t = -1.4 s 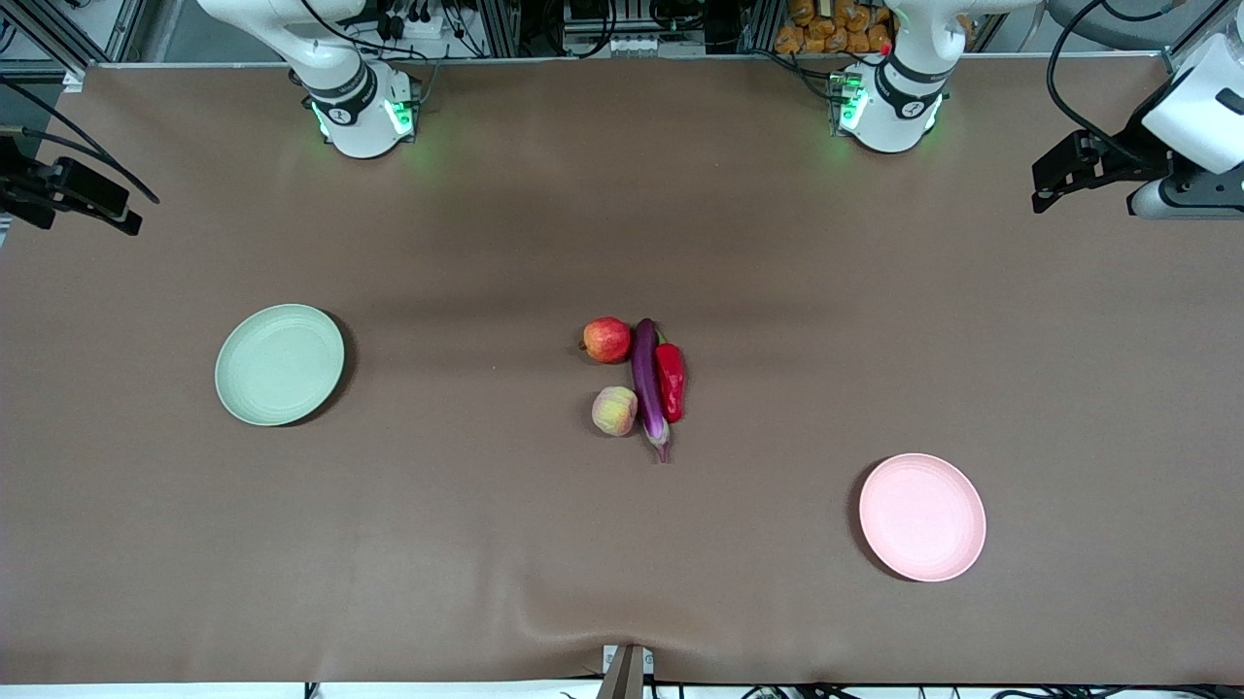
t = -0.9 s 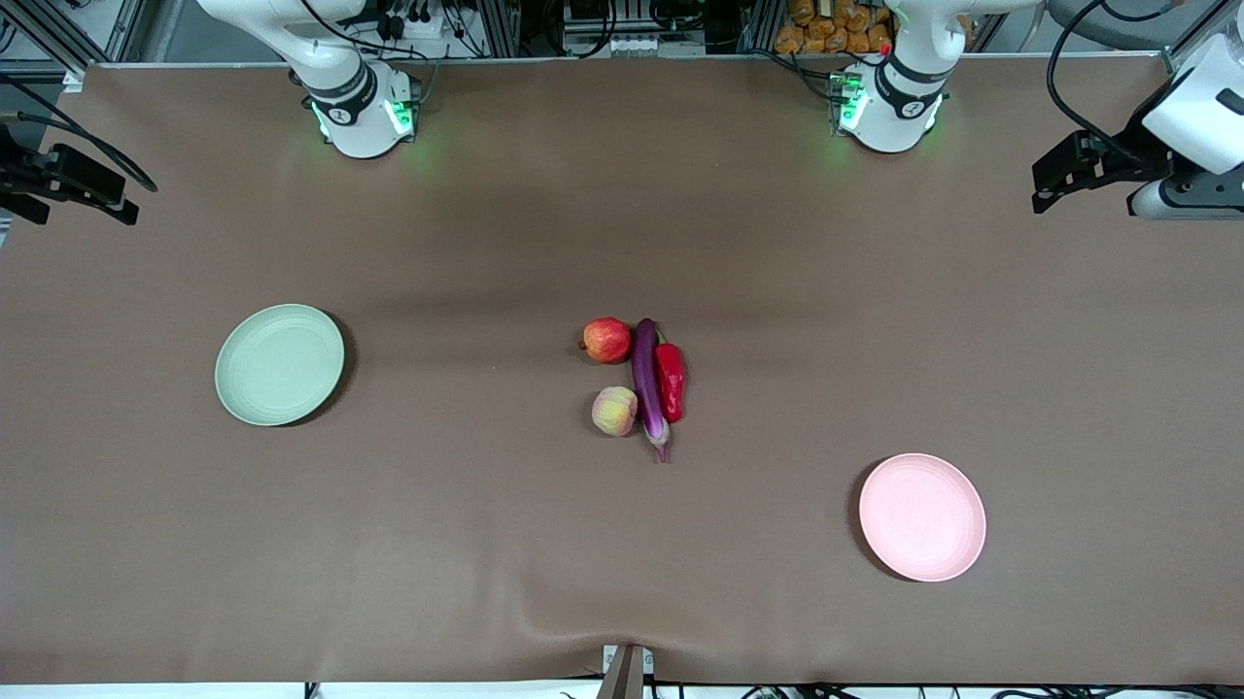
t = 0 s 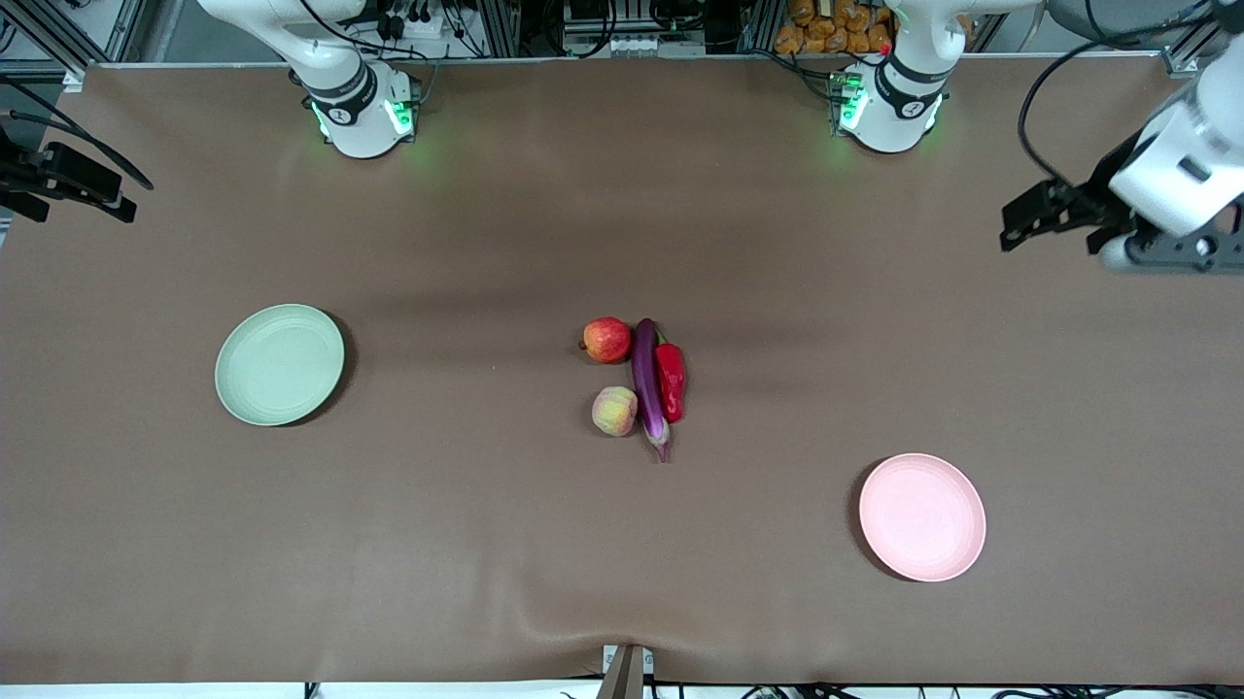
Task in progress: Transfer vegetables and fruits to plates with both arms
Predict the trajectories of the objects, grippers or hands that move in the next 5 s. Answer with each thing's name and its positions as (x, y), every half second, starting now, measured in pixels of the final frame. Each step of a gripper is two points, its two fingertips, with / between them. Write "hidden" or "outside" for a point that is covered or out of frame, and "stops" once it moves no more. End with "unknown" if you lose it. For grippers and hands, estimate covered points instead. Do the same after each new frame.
robot's left gripper: (1004, 246)/(1084, 248) (958, 324)/(1031, 326) (894, 425)/(963, 422) (817, 479)/(883, 481) (764, 439)/(828, 436) (691, 403)/(750, 402) (678, 408)/(730, 396) (670, 417)/(717, 396) (658, 384)/(703, 366) (667, 369)/(711, 350) (673, 369)/(693, 359)
robot's right gripper: (51, 215)/(131, 215) (53, 215)/(132, 214) (54, 214)/(134, 214) (66, 211)/(144, 210) (64, 212)/(142, 211) (65, 210)/(142, 210) (65, 212)/(143, 212) (66, 213)/(144, 213) (80, 226)/(156, 225) (132, 274)/(200, 274) (215, 278)/(272, 289)

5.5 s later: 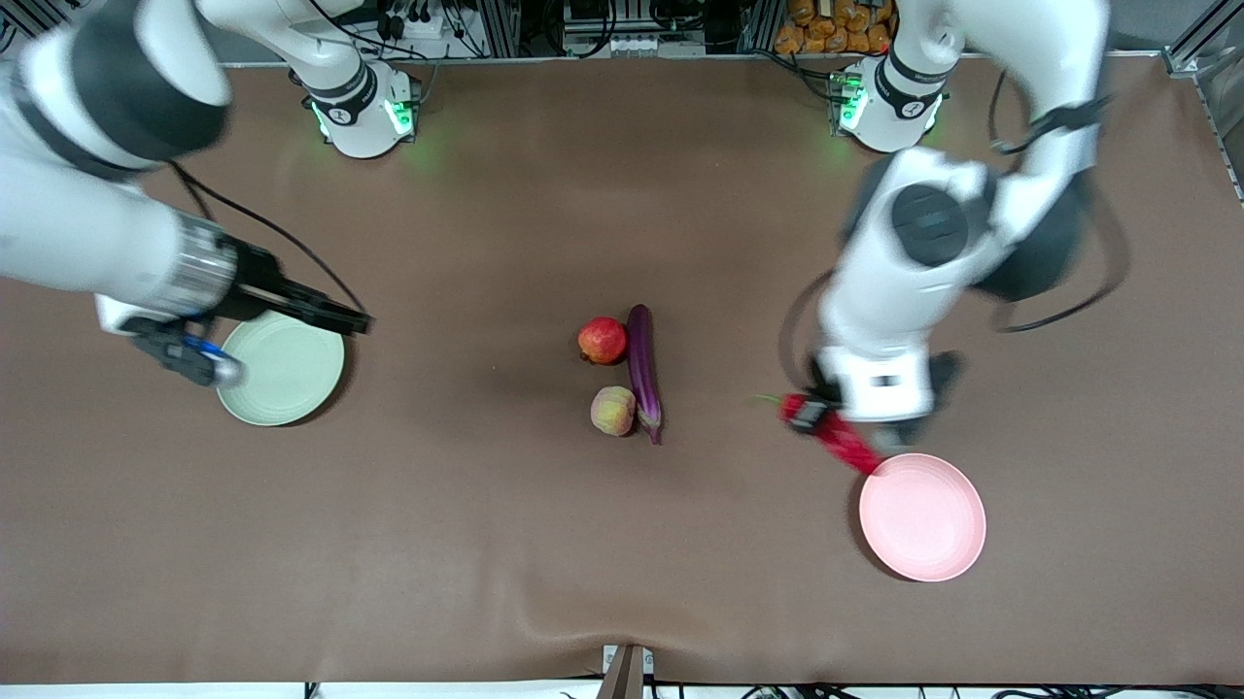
red chili pepper: (830, 431) (873, 455) (917, 480) (958, 503) (942, 507) (937, 505) (932, 498) (939, 504) (937, 513) (924, 522) (917, 522)
yellow-pink peach: (614, 410) (614, 410) (614, 410) (614, 410) (615, 410) (610, 413) (555, 402) (411, 367) (296, 342) (253, 334) (260, 337)
robot's left gripper: (801, 432)/(817, 409) (1034, 475)/(1028, 444) (983, 494)/(977, 465) (939, 514)/(934, 488) (921, 515)/(921, 490) (916, 504)/(926, 483) (915, 487)/(934, 474) (917, 475)/(940, 471) (927, 502)/(952, 500) (907, 506)/(933, 506) (878, 514)/(933, 515)
robot's right gripper: (315, 298)/(368, 324) (469, 348)/(516, 379) (558, 380)/(603, 406) (575, 395)/(618, 418) (587, 394)/(629, 416) (597, 407)/(629, 424) (539, 397)/(575, 416) (345, 365)/(387, 383) (267, 328)/(308, 333) (228, 337)/(266, 336) (229, 337)/(265, 335)

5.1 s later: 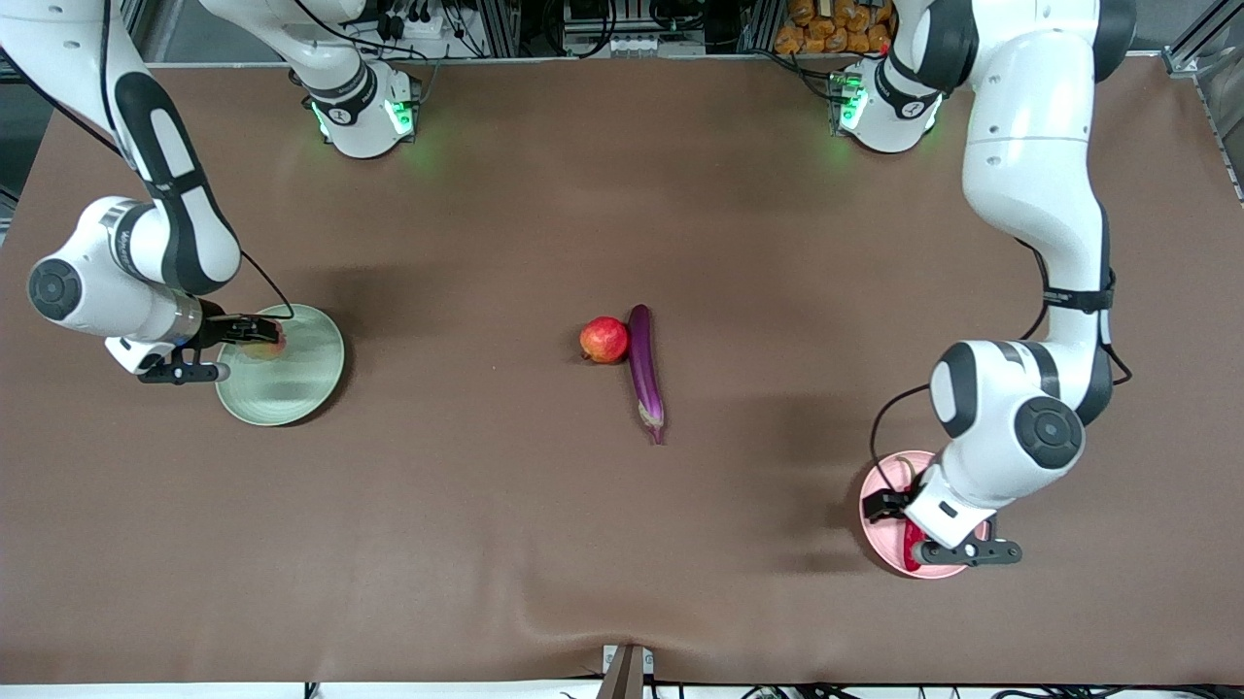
purple eggplant: (643, 371) (643, 371) (643, 371) (643, 371) (685, 385) (773, 415) (860, 444) (975, 469) (983, 500) (959, 511) (947, 513)
red pomegranate: (603, 340) (603, 340) (603, 340) (603, 340) (603, 340) (603, 340) (603, 340) (606, 338) (606, 340) (602, 340) (563, 340)
robot's left gripper: (874, 519)/(930, 518) (736, 485)/(789, 469) (641, 429)/(689, 407) (620, 408)/(665, 387) (622, 393)/(652, 379) (667, 399)/(685, 391) (818, 463)/(839, 456) (969, 484)/(991, 481) (964, 515)/(985, 512) (946, 526)/(966, 522) (932, 532)/(965, 526)
robot's right gripper: (236, 338)/(272, 337) (231, 341)/(277, 337) (180, 349)/(231, 340) (192, 328)/(241, 318) (247, 287)/(297, 280) (327, 282)/(383, 286) (446, 287)/(502, 306) (545, 307)/(594, 332) (577, 329)/(621, 355) stops

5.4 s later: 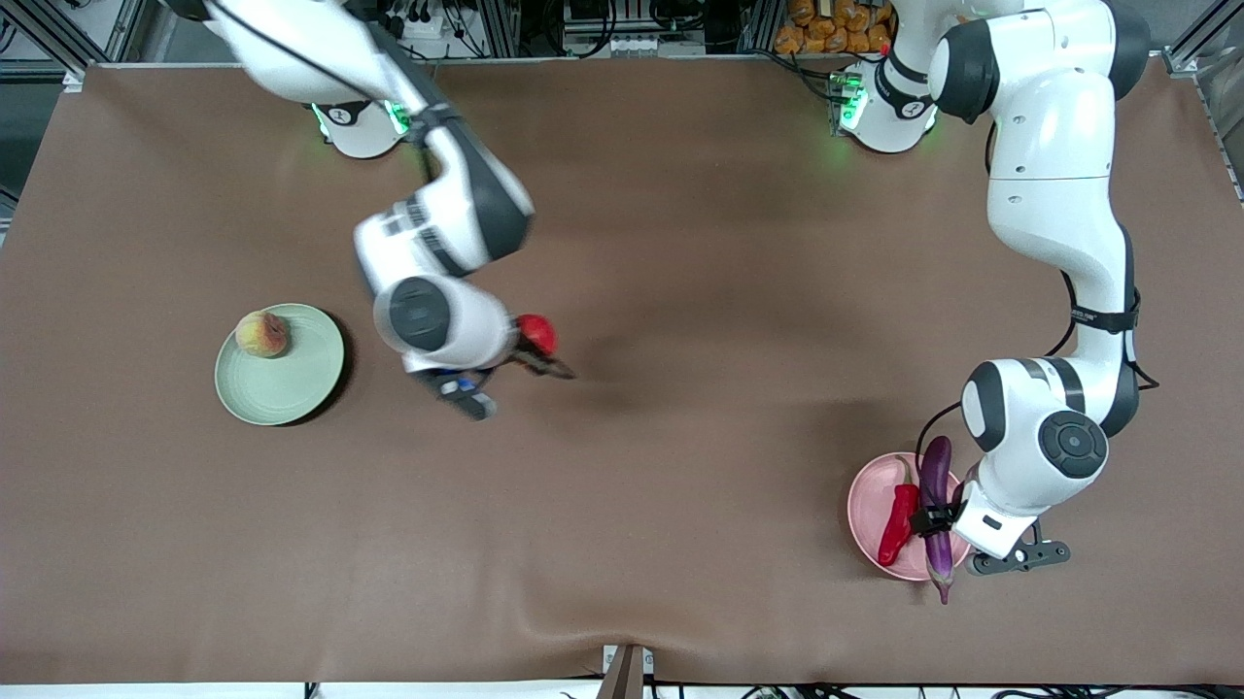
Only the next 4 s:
red pomegranate: (531, 340) (423, 356) (316, 372) (267, 377) stops
robot's left gripper: (921, 533)/(975, 524) (920, 539)/(975, 530) (939, 527)/(996, 517) (1046, 452)/(1106, 434) (1076, 381)/(1144, 366) (1044, 291)/(1121, 283) (1046, 229)/(1131, 227) (1047, 219)/(1132, 222) (1048, 217)/(1133, 220)
robot's right gripper: (502, 333)/(537, 357) (332, 380)/(371, 394) (264, 386)/(304, 392) (234, 383)/(273, 383) (223, 385)/(274, 385) (128, 411)/(194, 406) (6, 294)/(93, 286) (64, 264)/(142, 260) (77, 236)/(153, 232)

